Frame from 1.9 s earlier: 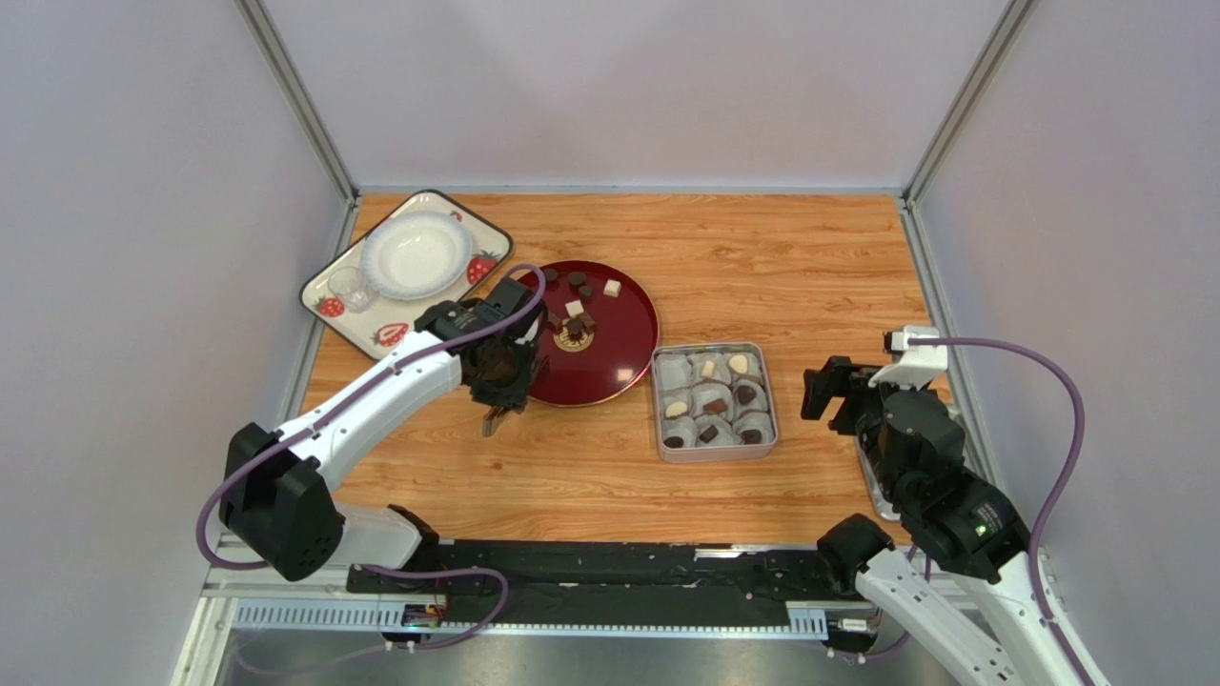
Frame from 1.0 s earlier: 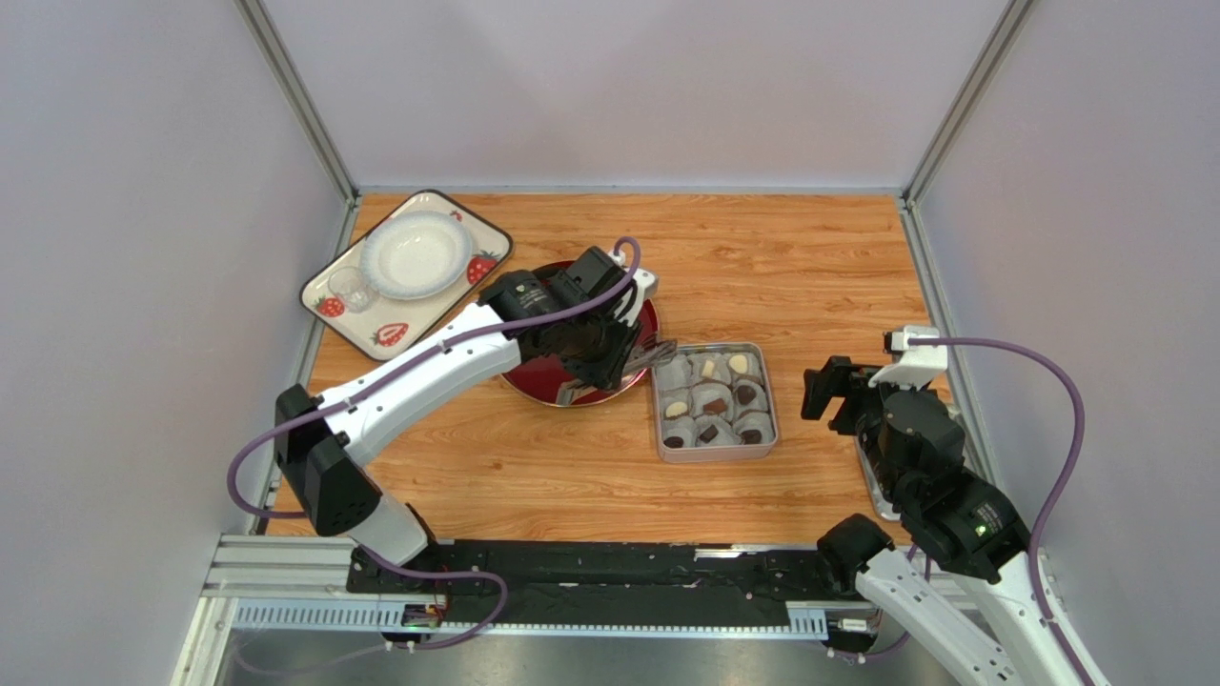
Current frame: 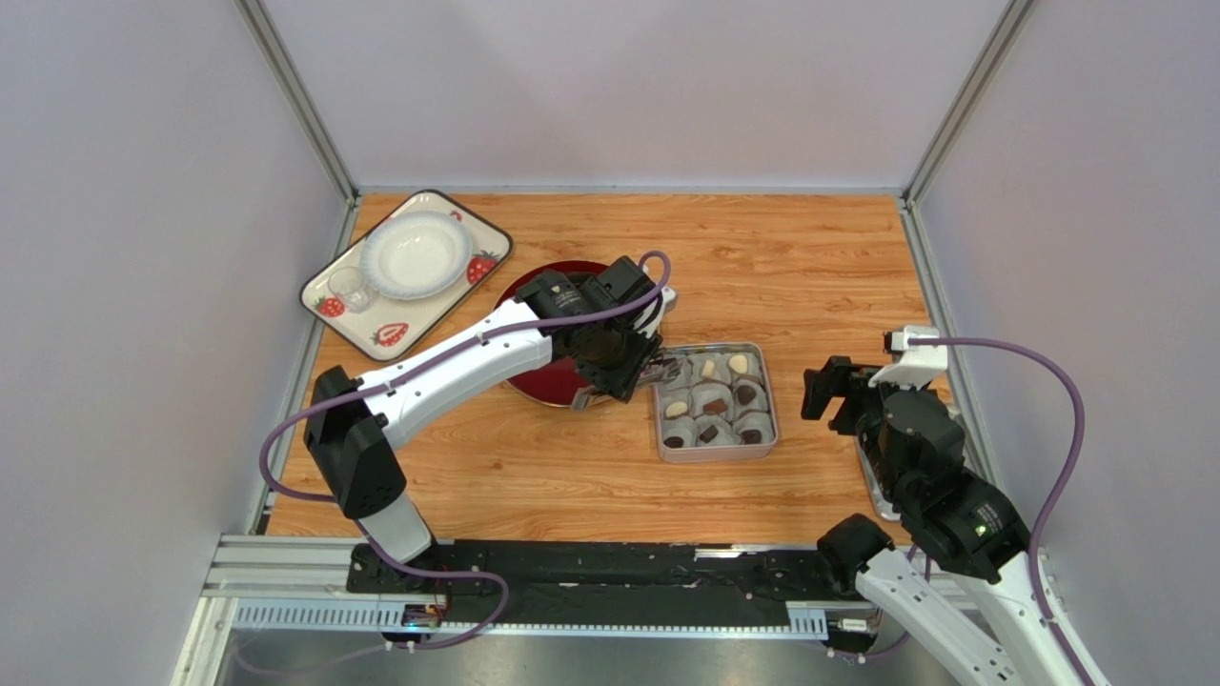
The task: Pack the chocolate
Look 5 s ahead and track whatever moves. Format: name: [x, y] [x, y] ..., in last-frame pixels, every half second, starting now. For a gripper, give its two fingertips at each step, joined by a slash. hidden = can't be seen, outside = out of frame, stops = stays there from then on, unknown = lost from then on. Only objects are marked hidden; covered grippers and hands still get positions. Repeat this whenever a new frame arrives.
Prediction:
metal tongs: [627, 385] [631, 381] [622, 362] [562, 329] [495, 351] [453, 388] [469, 398] [472, 402] [463, 417] stops
robot's left gripper: [611, 389]/[629, 399] [612, 388]/[631, 399] [612, 369]/[624, 377] [554, 338]/[565, 342] [480, 350]/[492, 350] [452, 402]/[465, 397] [465, 417]/[483, 408] [461, 425]/[487, 410] [445, 432]/[477, 415] [383, 371]/[429, 351] [386, 375]/[439, 363]
robot's right gripper: [809, 371]/[863, 376] [809, 371]/[863, 375] [808, 371]/[861, 374] [804, 370]/[857, 373] [789, 365]/[841, 368] [785, 357]/[836, 360] [784, 358]/[835, 361] [767, 372]/[817, 376] [763, 376]/[813, 380] [798, 375]/[848, 391] [839, 396]/[878, 423]

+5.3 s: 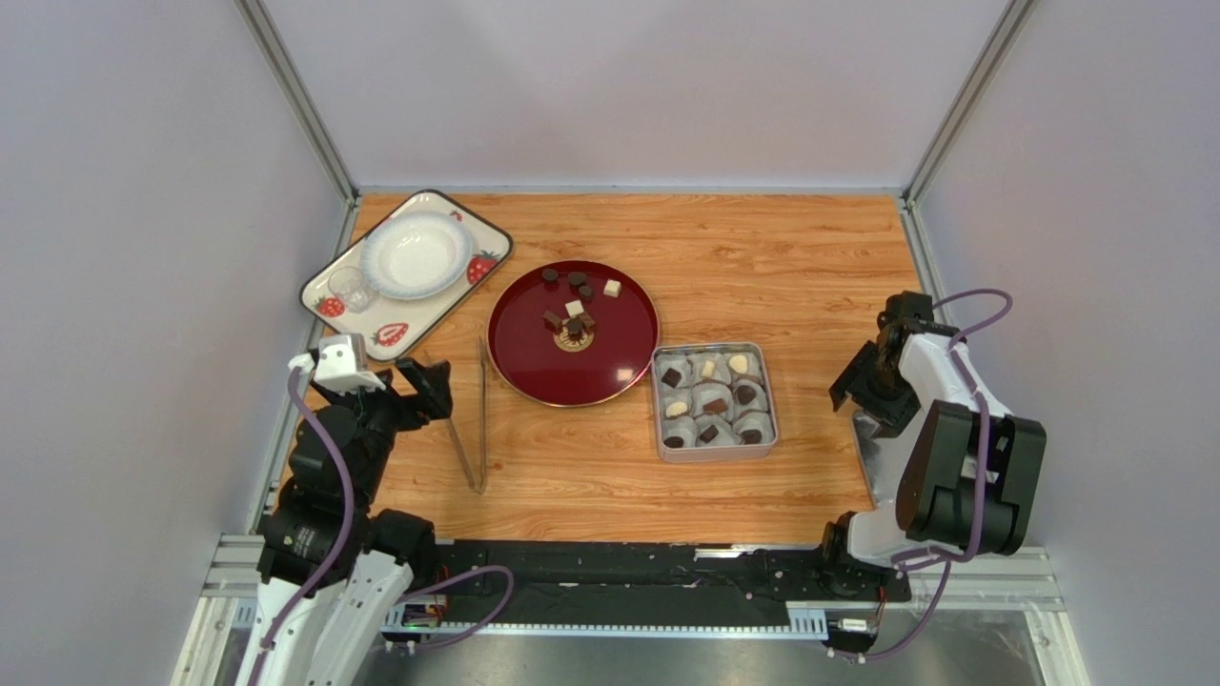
pink tin lid with bunny picture: [917, 461] [901, 452] [874, 436] [861, 430] [863, 434] [869, 429] [842, 382] [791, 337] [753, 342] [747, 350] [740, 346]
robot's left gripper: [392, 369]/[444, 361] [395, 367]/[447, 359] [395, 367]/[447, 360] [396, 367]/[448, 360] [399, 368]/[450, 361] [428, 364]/[476, 363] [488, 357]/[529, 367] [584, 360]/[621, 387] [673, 360]/[710, 398] [700, 368]/[729, 395] [706, 376]/[712, 382]
robot's right gripper: [839, 407]/[873, 432] [832, 425]/[845, 433] [825, 369]/[833, 373] [816, 388]/[828, 394] [809, 397]/[816, 400] [818, 396]/[818, 396] [804, 350]/[804, 350] [774, 305]/[774, 305] [738, 325]/[738, 325] stops

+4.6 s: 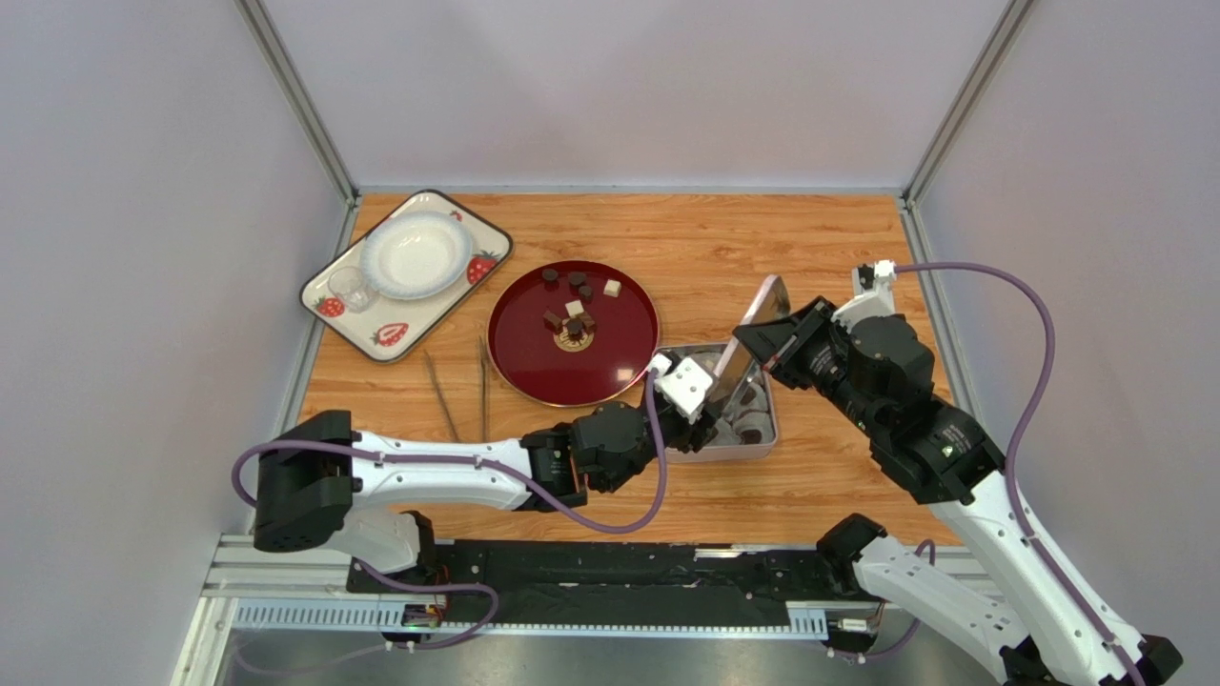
pink tin lid with bunny picture: [747, 351] [738, 345] [720, 328] [697, 327] [694, 334] [700, 344] [697, 347] [702, 347] [711, 334] [714, 323] [715, 320]
robot's left gripper: [702, 370]/[730, 396] [705, 375]/[710, 381] [683, 355]/[688, 361] [658, 358]/[662, 364] [652, 361]/[656, 367] [664, 371]/[666, 377] [664, 372]/[667, 378] [666, 371]/[684, 404] [645, 388]/[674, 428] [587, 359]/[626, 369] [634, 358]/[656, 350]
robot's right gripper: [738, 329]/[738, 329] [735, 333]/[741, 337] [767, 324]/[809, 345] [779, 295]/[829, 322] [755, 274]/[785, 309] [727, 305]/[744, 335] [730, 319]/[736, 332] [736, 315]/[737, 320] [744, 296]/[745, 300] [755, 287]/[756, 291] [758, 293]/[758, 296]

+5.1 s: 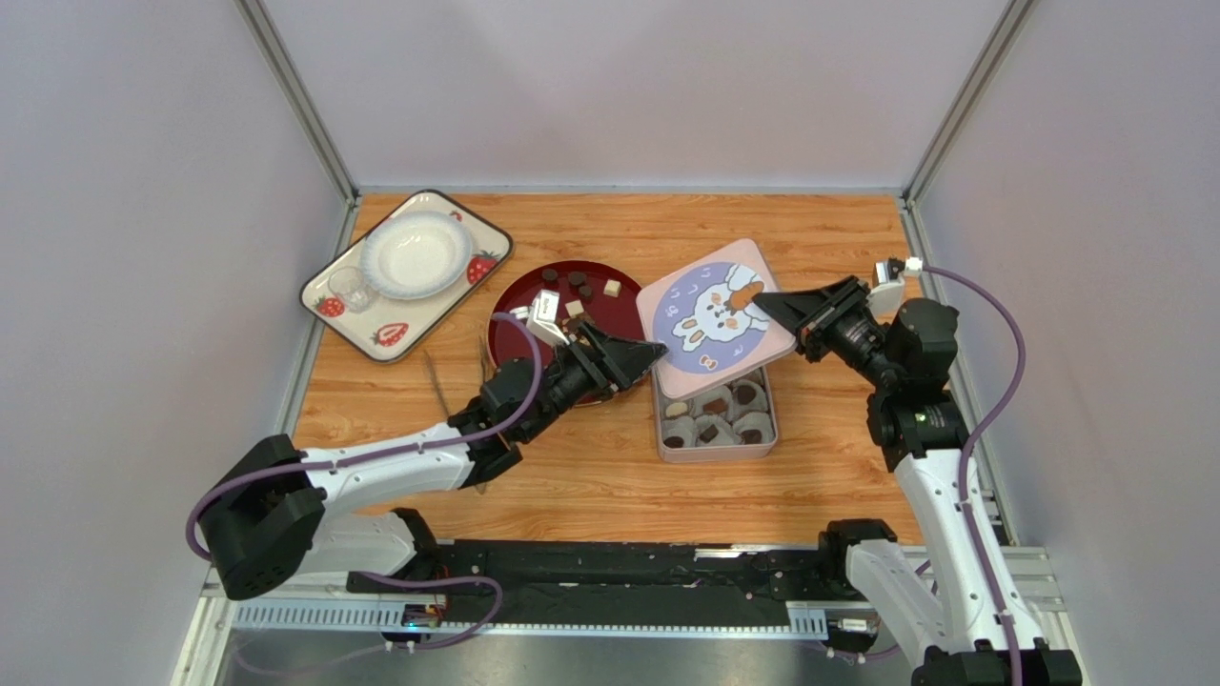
pink tin lid with bunny picture: [715, 320] [719, 322] [717, 325] [726, 342] [717, 364] [706, 371] [717, 351] [717, 333] [720, 326] [719, 316] [709, 320]
robot's left gripper: [645, 352]/[663, 344] [655, 352]/[668, 345] [659, 353]/[667, 350] [664, 346]/[667, 345] [685, 354]/[686, 352] [688, 346]/[688, 346] [696, 319]/[696, 319] [692, 310]/[692, 310] [690, 304]/[690, 304] [684, 298]/[684, 298] [667, 309]/[667, 309]
robot's right gripper: [758, 294]/[758, 297] [758, 299]/[758, 302] [757, 306]/[757, 310] [745, 338]/[765, 365] [757, 349]/[792, 381] [761, 356]/[800, 387] [752, 356]/[788, 383] [750, 340]/[772, 368] [743, 326]/[754, 349] [739, 328]/[743, 342] [742, 333]/[744, 341]

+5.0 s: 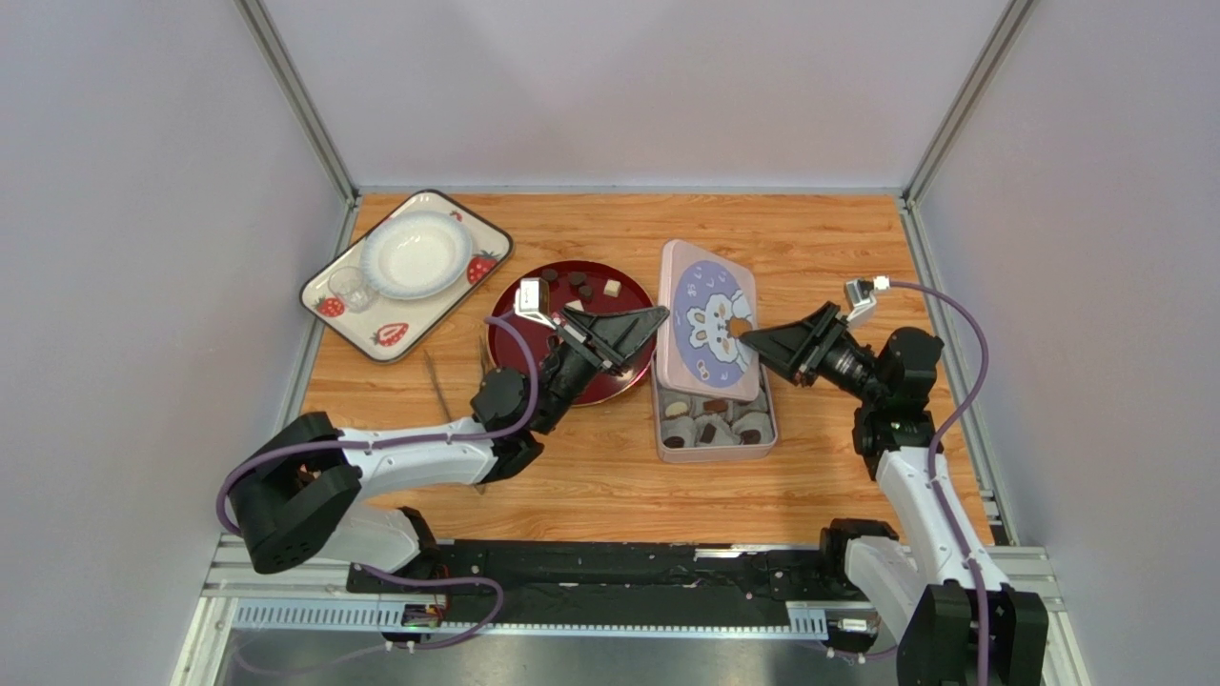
pink tin lid with bunny picture: [709, 320] [711, 338] [700, 361] [702, 371] [706, 386] [709, 393] [710, 393] [717, 393] stops
robot's left gripper: [667, 309]/[667, 309] [665, 333]/[666, 332] [659, 381]/[669, 379] [660, 392]/[680, 389] [655, 412]/[684, 408] [646, 420]/[684, 416] [645, 414]/[687, 414] stops
robot's right gripper: [742, 333]/[744, 341] [750, 336]/[754, 342] [750, 350]/[755, 353] [753, 361]/[758, 364] [752, 377]/[757, 381] [751, 385]/[757, 388] [754, 382]/[759, 385] [761, 384]/[772, 391] [762, 389]/[777, 399] [771, 396]/[785, 405] [761, 391]/[778, 402]

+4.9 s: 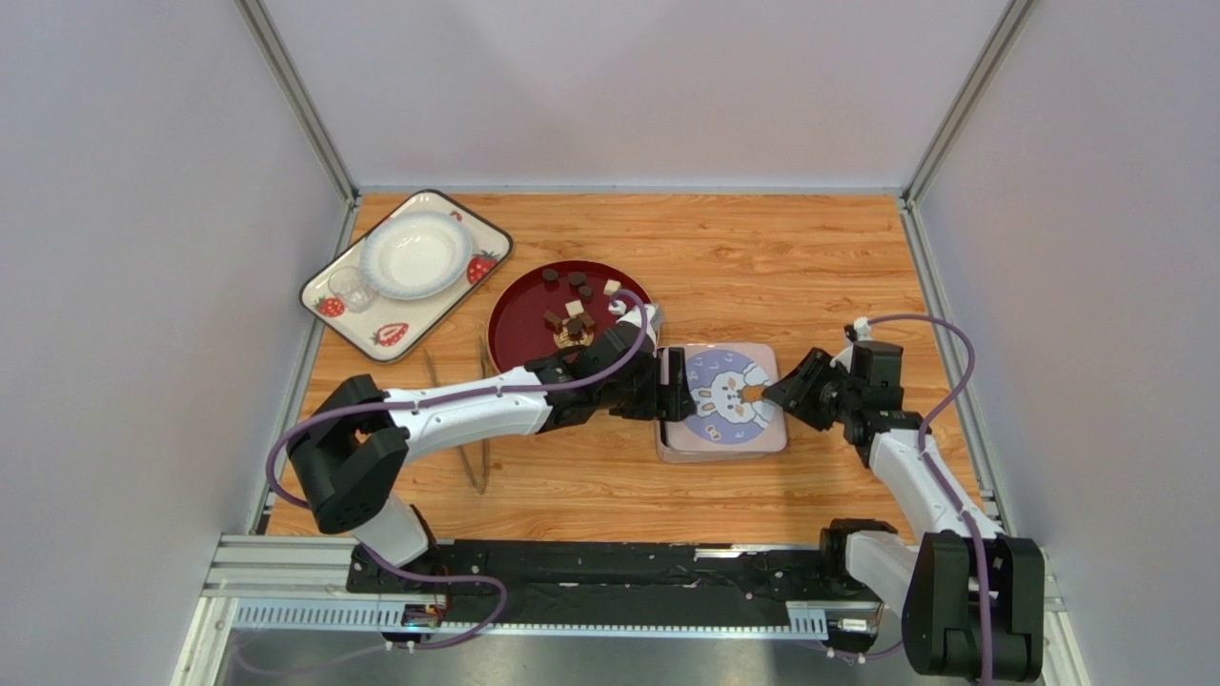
robot's left gripper: [654, 406]/[694, 409] [653, 412]/[694, 414] [658, 413]/[698, 415] [643, 410]/[684, 408] [644, 400]/[684, 395] [647, 412]/[686, 407] [640, 395]/[676, 389] [635, 362]/[666, 356] [643, 363]/[659, 361] stops
robot's right gripper: [765, 391]/[779, 401] [746, 393]/[771, 410] [733, 390]/[763, 406] [732, 389]/[765, 407] [735, 382]/[772, 401] [727, 383]/[764, 400] [729, 376]/[767, 393] [742, 349]/[765, 361] [739, 342]/[754, 351] [743, 335]/[754, 343] [747, 333]/[758, 342]

